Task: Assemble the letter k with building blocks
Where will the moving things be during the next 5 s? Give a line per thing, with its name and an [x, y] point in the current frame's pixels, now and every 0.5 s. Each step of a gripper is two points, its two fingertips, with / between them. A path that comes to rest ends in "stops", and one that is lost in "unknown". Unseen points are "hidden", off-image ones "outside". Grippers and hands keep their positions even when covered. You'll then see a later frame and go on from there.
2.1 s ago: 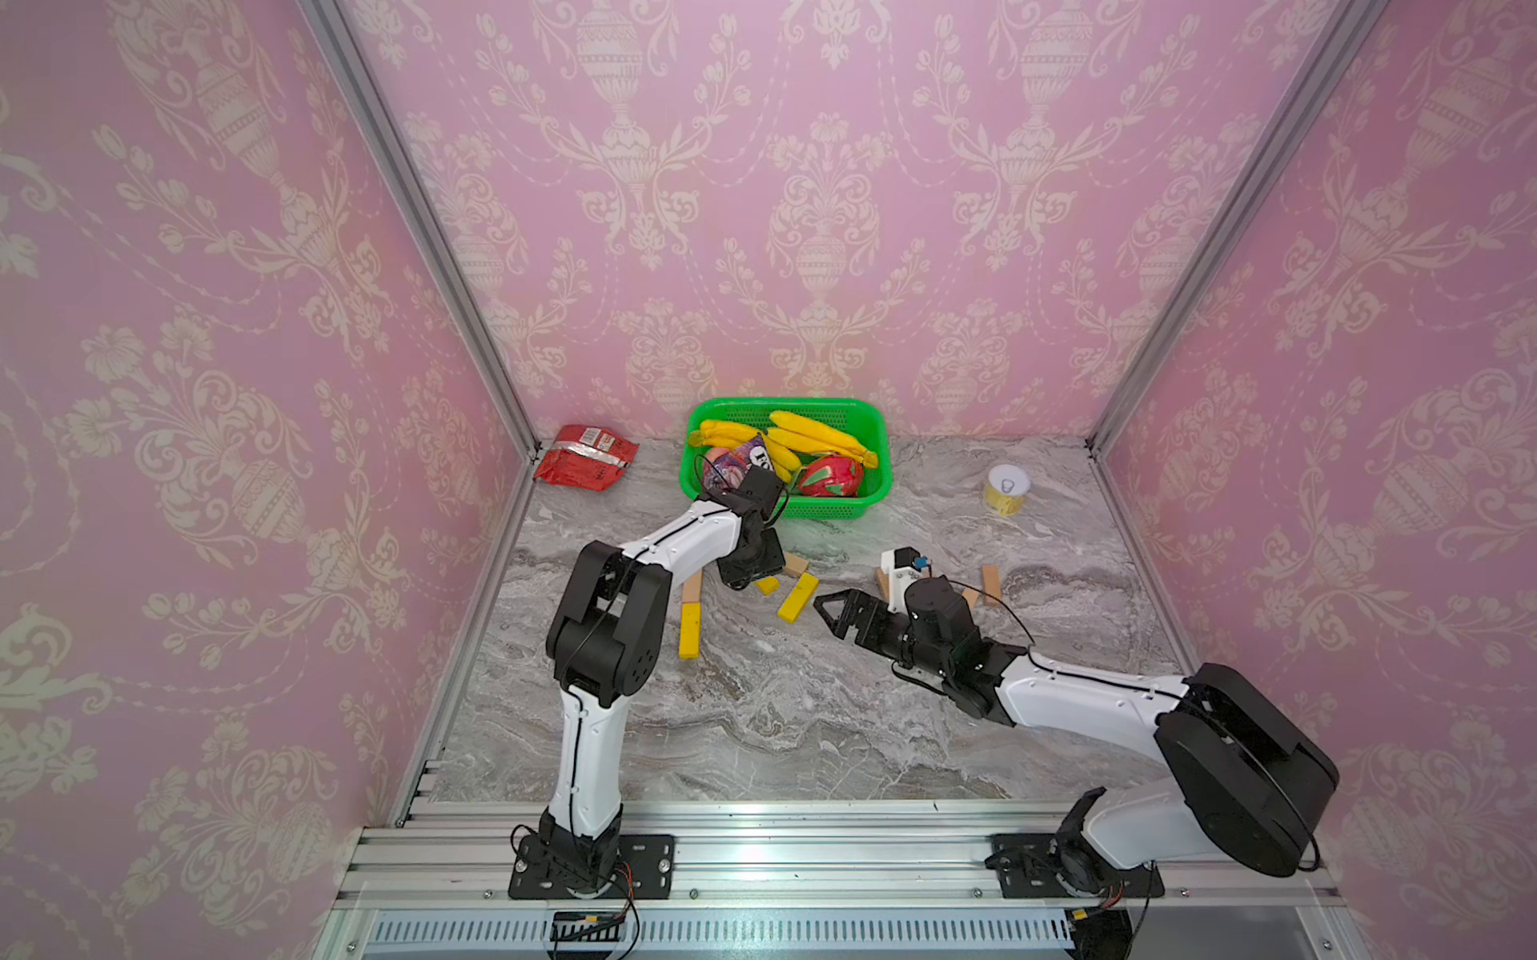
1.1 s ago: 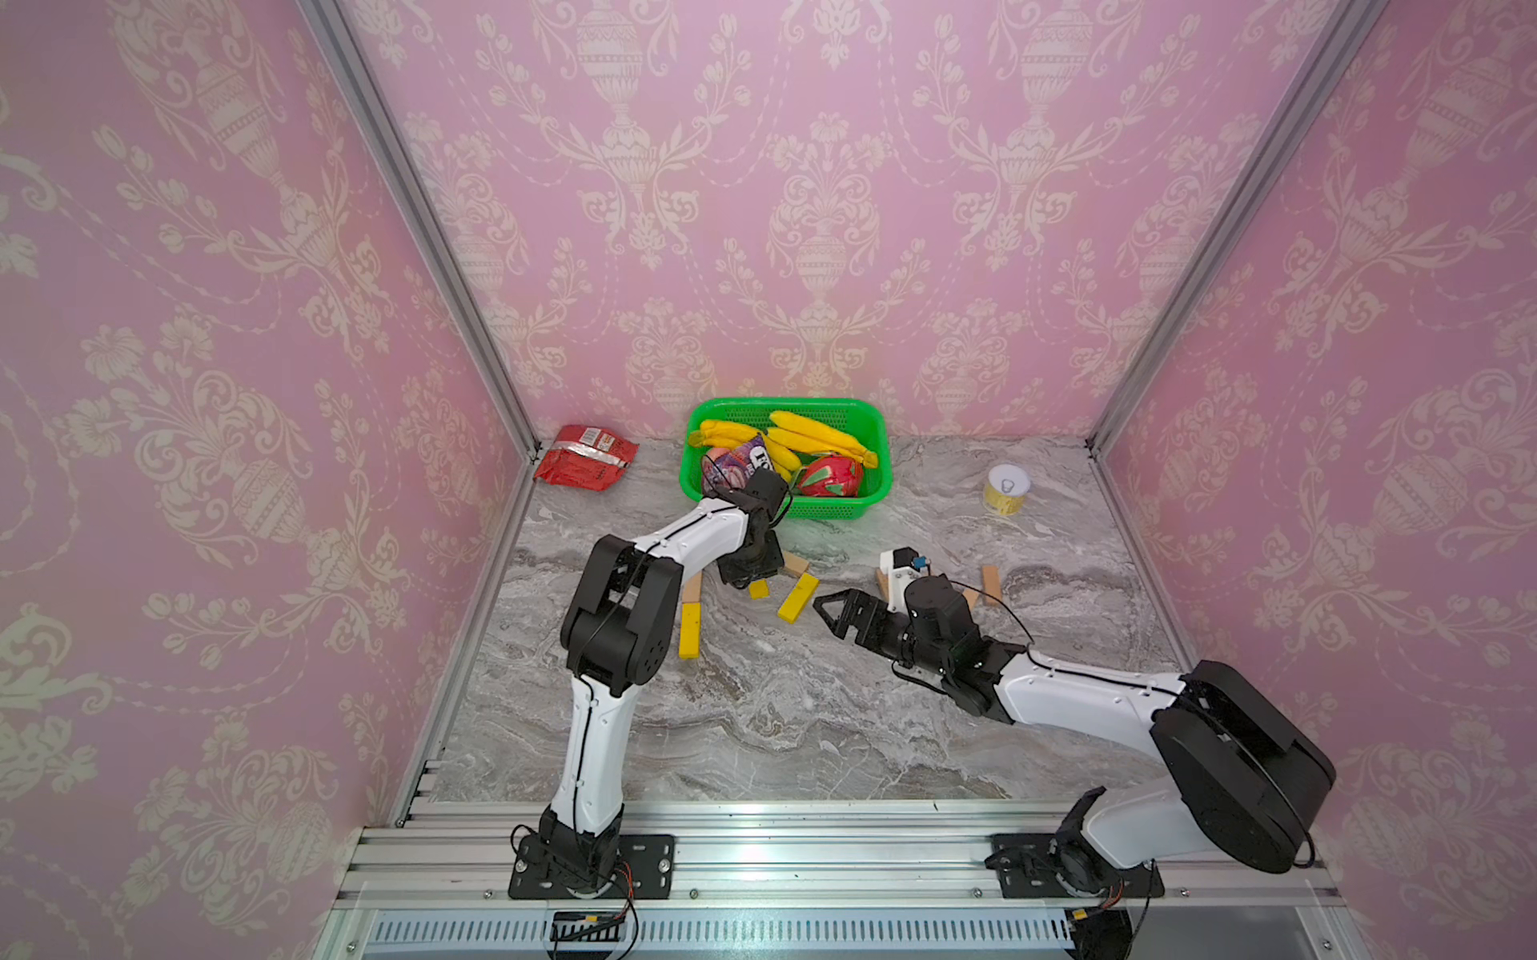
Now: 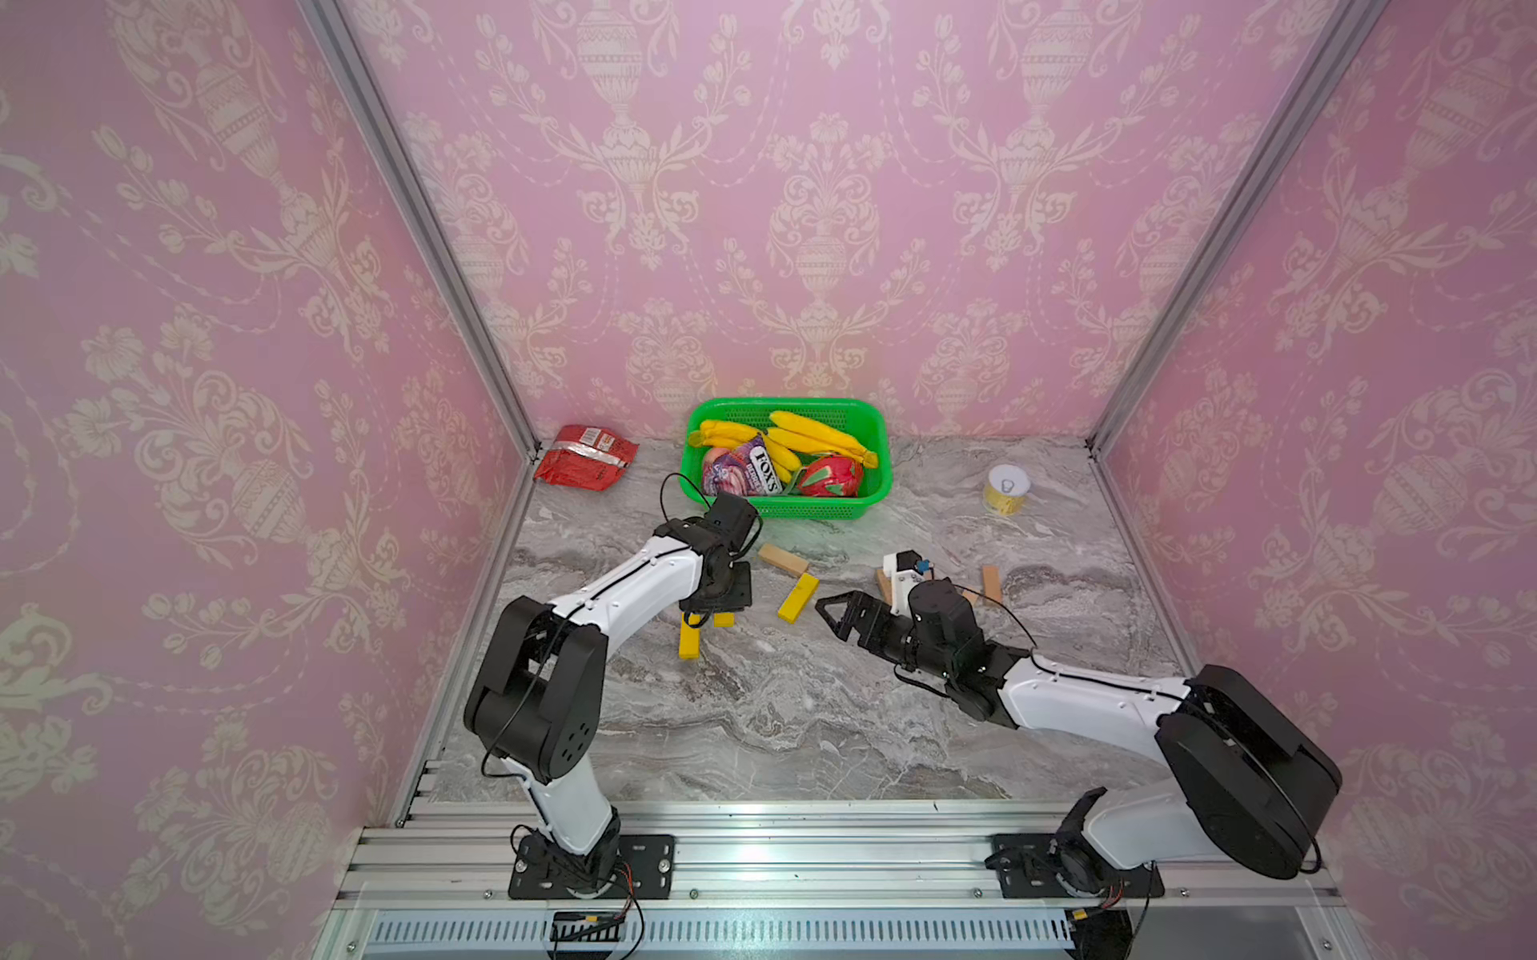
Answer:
yellow block: [723, 605] [703, 633] [688, 665] [680, 687] stops
robot's left gripper: [715, 603]/[734, 601] [695, 629]/[715, 627] [677, 669]/[698, 668] [669, 683]/[689, 682] stops

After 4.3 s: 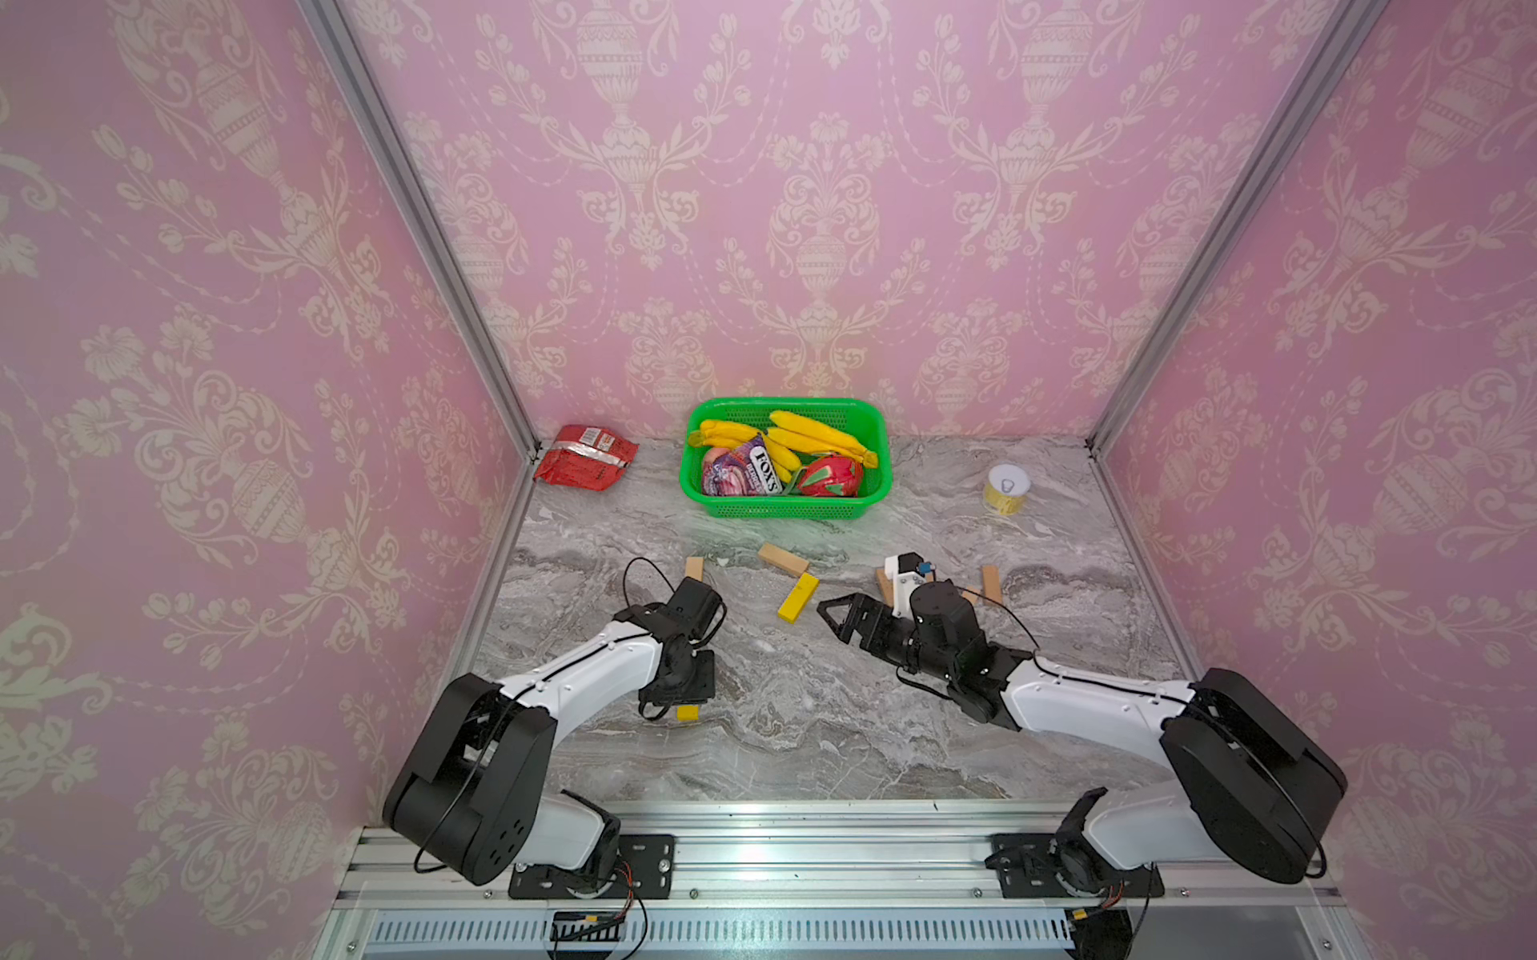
robot's left gripper: [679, 695]/[699, 693] [678, 692]/[698, 691] [677, 691]/[697, 689] [677, 691]/[698, 689] [674, 691]/[700, 689] [673, 691]/[701, 689] [681, 649]/[710, 646] [729, 572]/[762, 568] [778, 555]/[809, 554] [773, 588]/[805, 595] [774, 592]/[804, 600]

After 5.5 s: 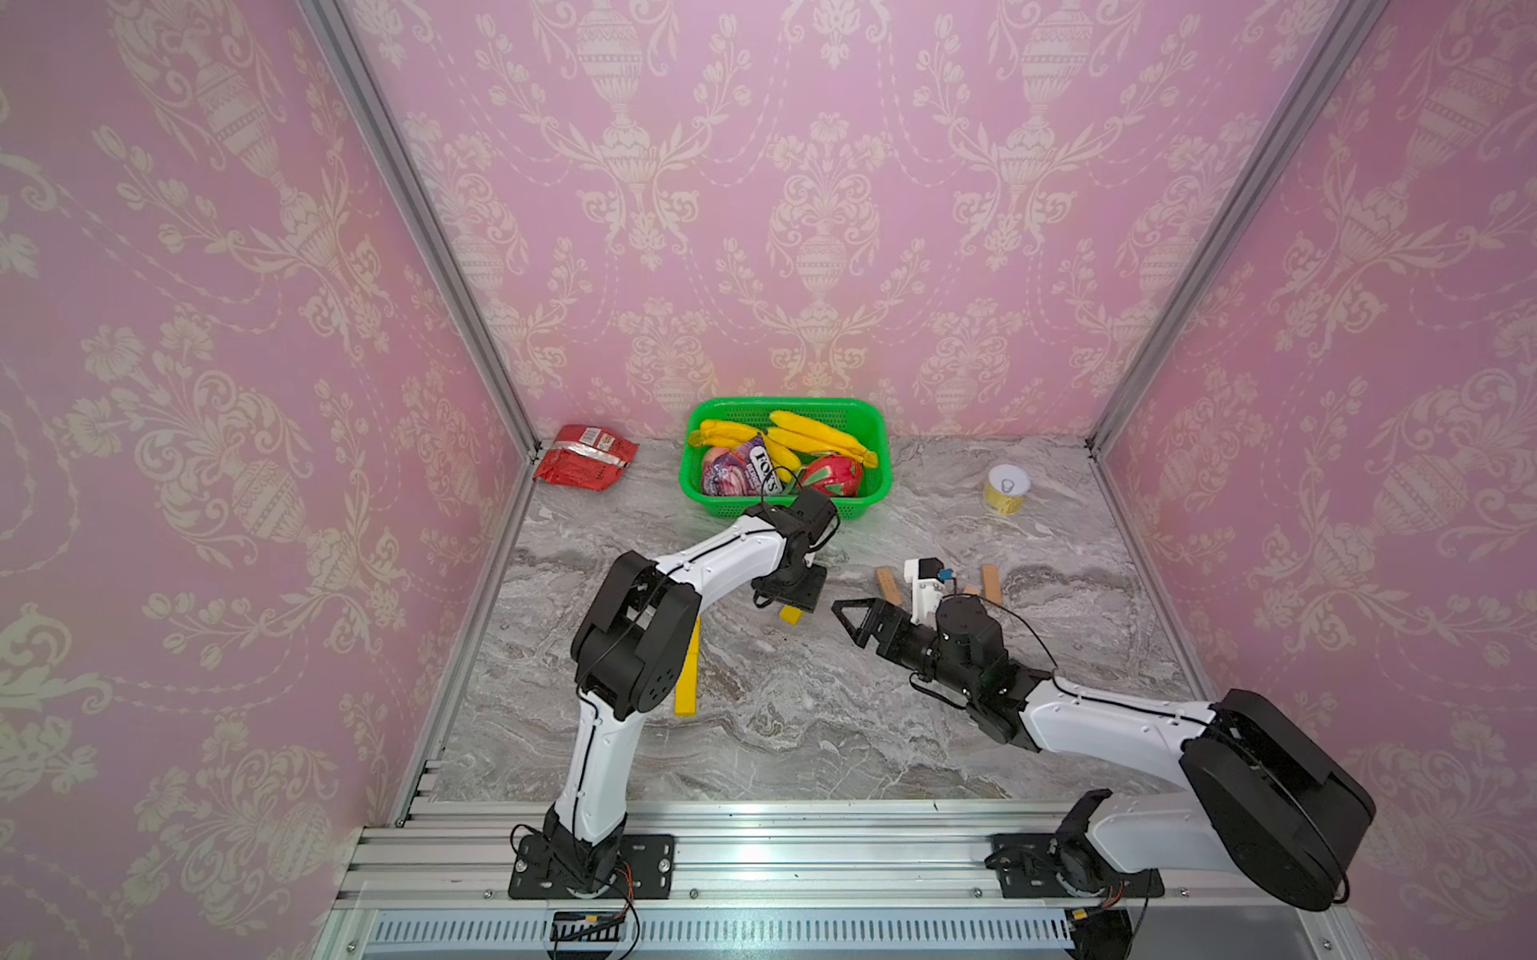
yellow block: [800, 600] [800, 601] [800, 602] [786, 600] [767, 607] [747, 607] [743, 607] [739, 610] stops
robot's left gripper: [782, 595]/[810, 604] [784, 598]/[810, 607] [788, 601]/[804, 607] [776, 598]/[793, 604] [756, 605]/[773, 613] [734, 604]/[751, 610] [730, 603]/[747, 610] [725, 606]/[742, 613] [729, 613]/[744, 621] stops
robot's right gripper: [835, 605]/[865, 621] [835, 606]/[866, 622] [838, 612]/[872, 630] [811, 611]/[849, 629] [762, 643]/[806, 655] stops

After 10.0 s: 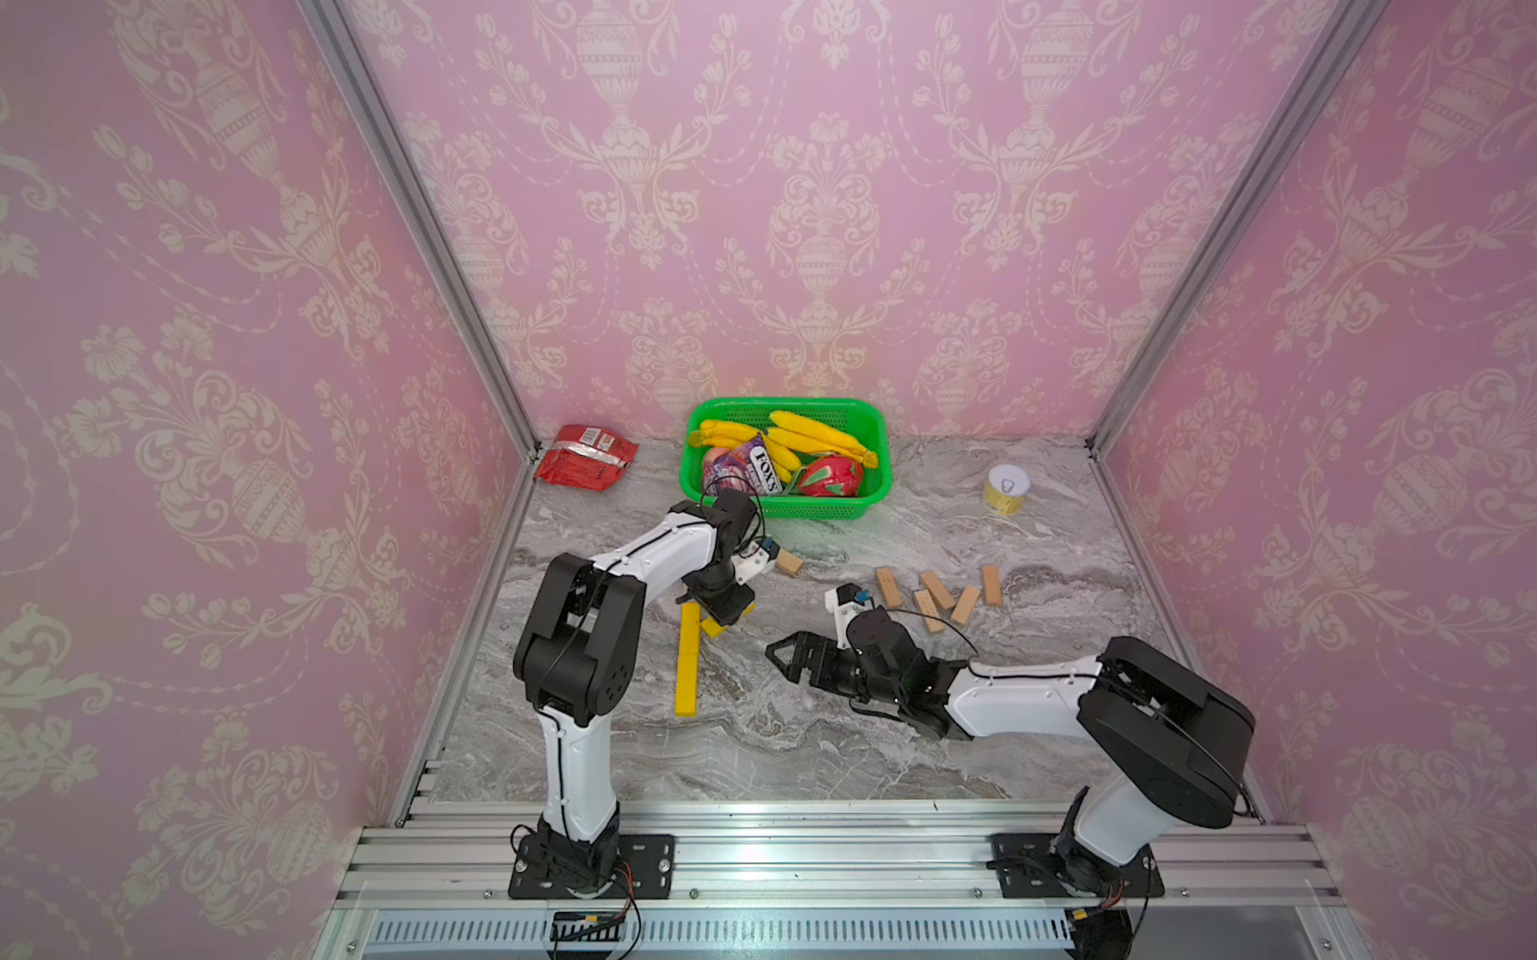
robot's left gripper: [718, 607]/[733, 623] [713, 571]/[744, 597] [706, 552]/[759, 570] [689, 548]/[734, 533] [664, 549]/[706, 526] stops
robot's right gripper: [767, 650]/[807, 662] [761, 642]/[800, 654] [721, 597]/[775, 594] [781, 555]/[836, 536] [780, 543]/[823, 515] [787, 585]/[826, 558] [784, 573]/[814, 534] [793, 566]/[818, 527] [788, 559]/[812, 525] [750, 568]/[775, 534] [771, 572]/[799, 539]

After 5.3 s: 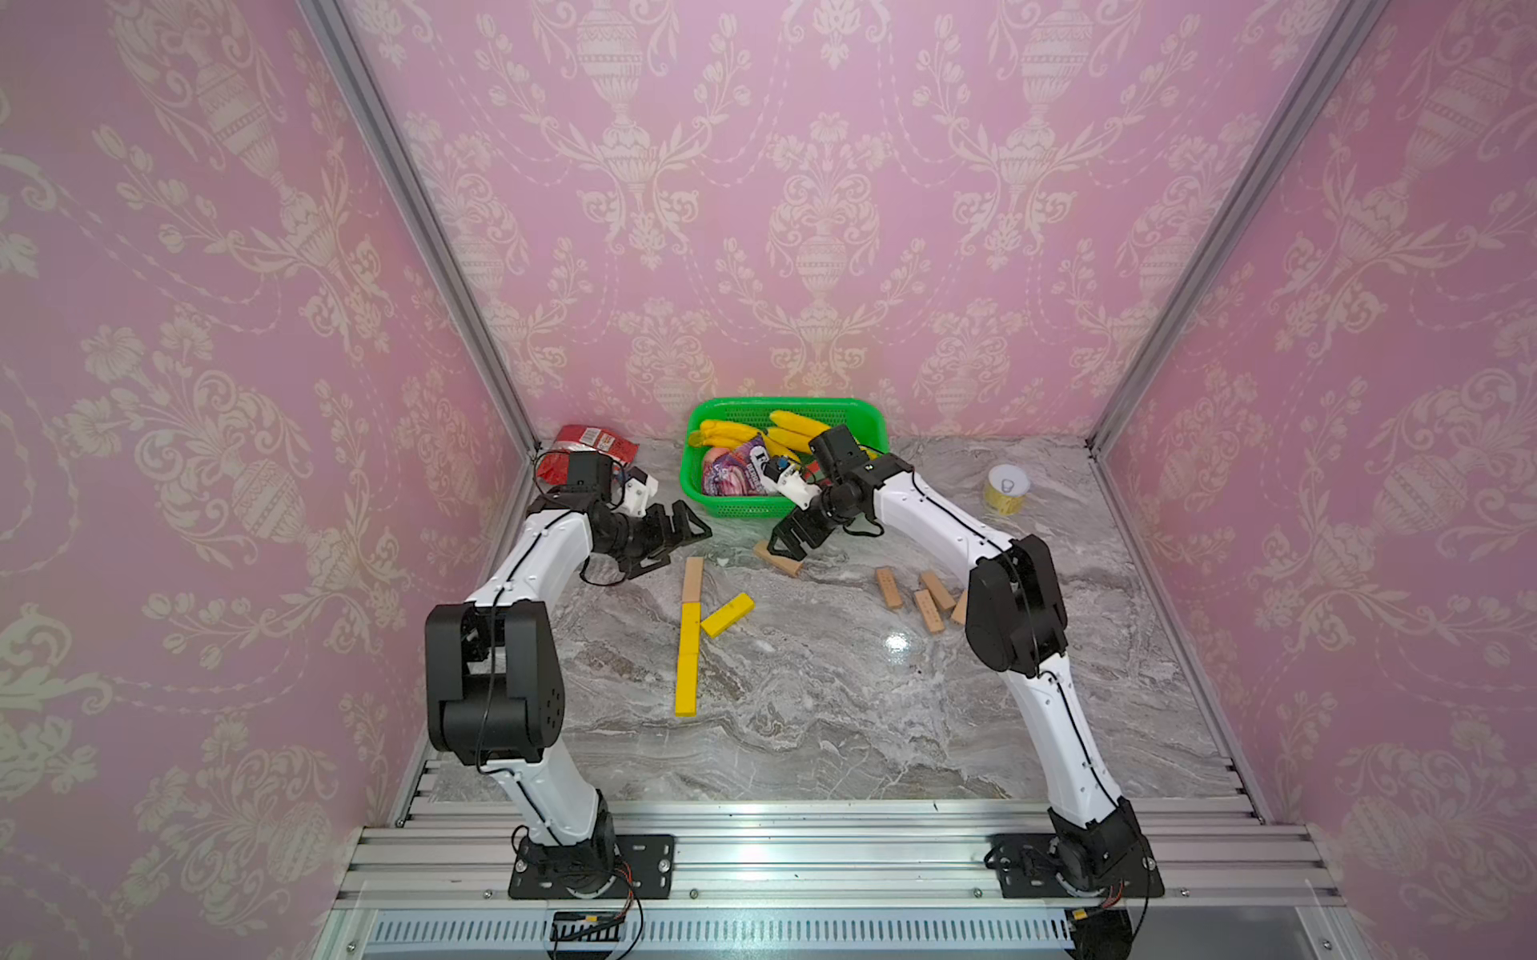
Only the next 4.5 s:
robot's right gripper: [772, 549]/[801, 518] [780, 564]/[808, 534] [791, 584]/[816, 557] [800, 589]/[824, 559] [802, 587]/[825, 550] [782, 560]/[806, 523] [799, 582]/[823, 550] [770, 562]/[792, 527] [788, 585]/[811, 553] [794, 582]/[816, 550]

